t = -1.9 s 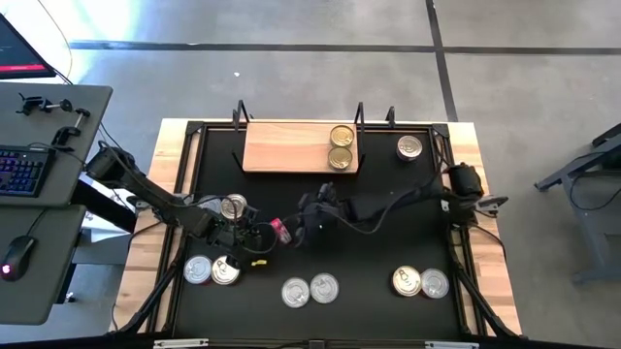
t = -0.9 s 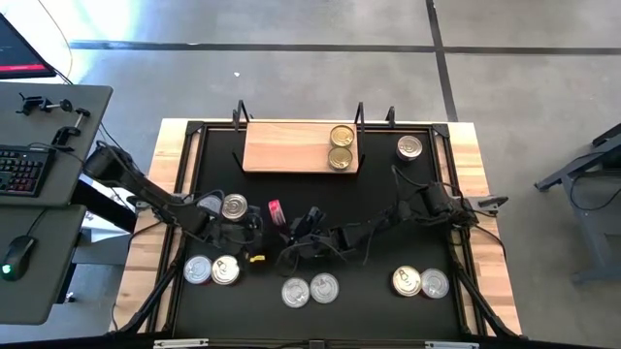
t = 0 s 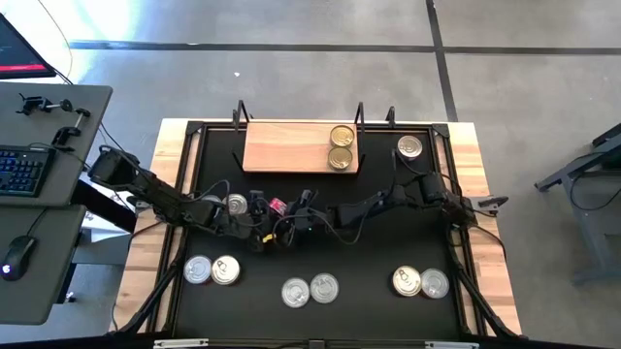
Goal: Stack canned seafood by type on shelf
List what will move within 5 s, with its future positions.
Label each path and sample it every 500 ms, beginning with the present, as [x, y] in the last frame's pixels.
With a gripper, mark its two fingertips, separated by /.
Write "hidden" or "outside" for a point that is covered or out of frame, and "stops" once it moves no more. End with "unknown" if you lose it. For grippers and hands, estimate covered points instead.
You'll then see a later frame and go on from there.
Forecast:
pink can with silver lid: [278, 207] [283, 197] [295, 162] [300, 153] [306, 149] [308, 142] [304, 138] [303, 136] stops
left gripper: [266, 202]/[276, 213] [241, 210]/[251, 216] [249, 217]/[255, 225] [256, 217]/[260, 226] [257, 217]/[261, 226] [257, 217]/[261, 226] [257, 217]/[261, 226] [258, 217]/[261, 226] [259, 217]/[262, 226] [259, 219]/[261, 227] [259, 222]/[261, 230]
right gripper: [286, 204]/[280, 215] [291, 195]/[285, 205] [304, 160]/[289, 169] [311, 151]/[290, 159] [316, 148]/[295, 154] [318, 141]/[297, 146] [315, 137]/[294, 142] [314, 136]/[292, 141] [312, 134]/[291, 139] [312, 135]/[290, 141] [315, 138]/[293, 145]

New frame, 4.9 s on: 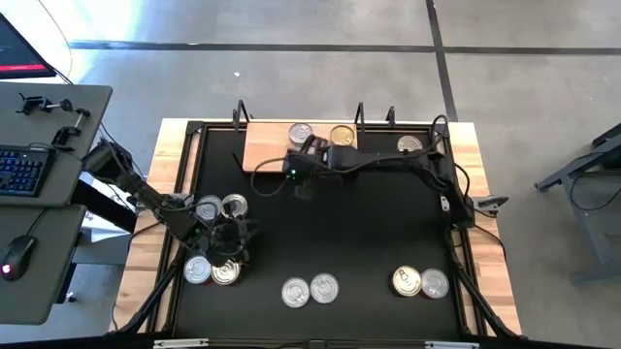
right gripper: [314, 139]/[291, 145] [318, 133]/[302, 142] [319, 132]/[305, 142] [319, 133]/[304, 142] [318, 133]/[302, 142] [318, 132]/[300, 141] [315, 133]/[294, 141] [310, 184]/[299, 189] [341, 214]/[332, 223] [340, 256]/[329, 276] [335, 267]/[325, 290]

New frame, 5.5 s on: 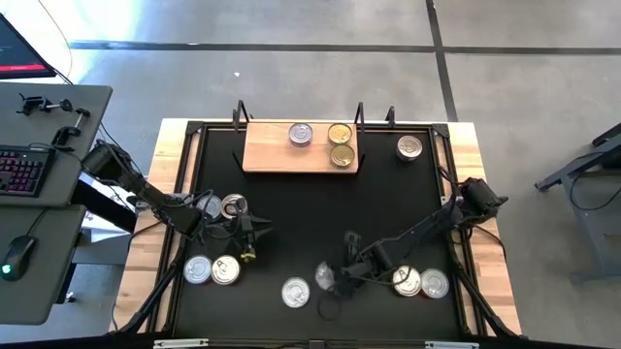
silver-lidded can: [295, 292] [295, 292] [294, 277] [294, 250] [297, 240] [300, 238] [304, 235] [302, 224] [299, 211] [295, 183] [294, 164]
silver-lidded can: [328, 276] [331, 255] [332, 254] hidden [332, 254] [332, 254] [332, 254] hidden hidden hidden [341, 252]
right gripper: [334, 265]/[324, 288] [325, 256]/[316, 279] [307, 262]/[301, 287] [301, 238]/[293, 264] [305, 230]/[294, 254] [310, 229]/[295, 250] [315, 229]/[297, 246] [314, 221]/[294, 235] [311, 209]/[291, 221] [307, 181]/[286, 191] [306, 162]/[285, 171]

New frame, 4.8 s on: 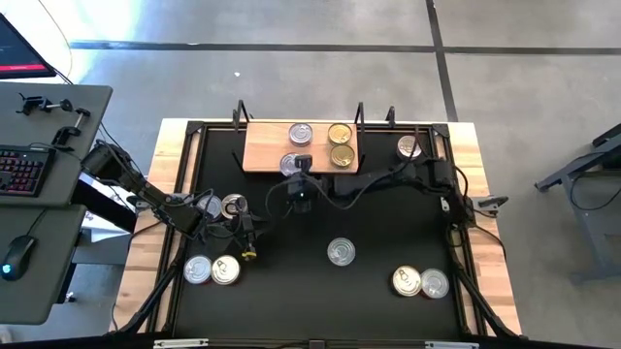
silver-lidded can: [292, 166] [298, 160] [303, 156] stops
left gripper: [272, 220]/[273, 228] [272, 220]/[273, 228] [272, 220]/[273, 228] [272, 220]/[273, 228] [272, 220]/[273, 228] [272, 222]/[272, 230] [272, 225]/[272, 233] [239, 207]/[249, 215] [219, 217]/[233, 225] [224, 214]/[243, 222] [231, 212]/[250, 224]
right gripper: [304, 164]/[282, 174] [310, 159]/[288, 168] [314, 155]/[292, 163] [314, 153]/[292, 163] [313, 151]/[292, 163] [314, 189]/[297, 202] [314, 237]/[304, 250] [305, 228]/[294, 238] [305, 227]/[294, 237] [314, 226]/[306, 236] [324, 230]/[315, 241]

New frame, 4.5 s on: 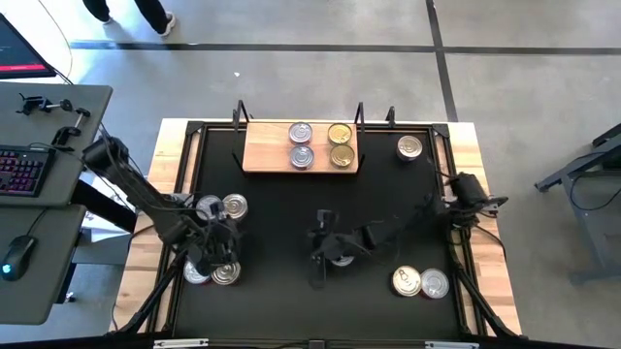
pale gold pull-tab can: [234, 207] [241, 211] [249, 215] [253, 218] [253, 219] [255, 220] [257, 219] [258, 216] [261, 205] [264, 188] [266, 171]
left gripper: [224, 214]/[243, 222] [231, 212]/[250, 224] [238, 211]/[258, 226] [242, 211]/[260, 229] [242, 213]/[259, 231] [244, 213]/[263, 230] [246, 212]/[265, 229] [248, 209]/[266, 227] [250, 197]/[269, 215] [253, 181]/[272, 198] [256, 164]/[276, 180]
right gripper: [314, 226]/[306, 236] [324, 230]/[315, 241] [333, 233]/[324, 247] [339, 236]/[329, 250] [339, 233]/[328, 247] stops

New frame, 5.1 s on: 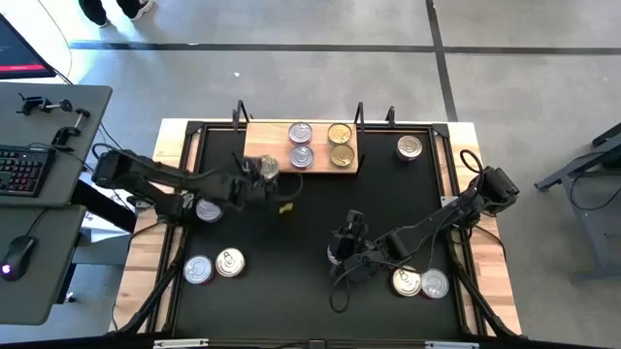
pale gold pull-tab can: [267, 168] hidden hidden hidden hidden [264, 131] stops
left gripper: [256, 161]/[277, 176] [255, 148]/[276, 161] [253, 136]/[276, 146] [253, 134]/[276, 142] [254, 138]/[276, 146] [252, 145]/[275, 153] [246, 155]/[271, 164] [246, 155]/[271, 164] [246, 155]/[271, 164] [246, 155]/[271, 164] [249, 160]/[271, 169]
right gripper: [338, 231]/[328, 244] [338, 231]/[328, 244] [338, 231]/[328, 244] [337, 228]/[327, 241] [336, 222]/[326, 236] [335, 219]/[325, 233] [336, 221]/[326, 235] [339, 228]/[329, 243] [340, 232]/[330, 247] [342, 237]/[329, 250] [344, 242]/[328, 253]

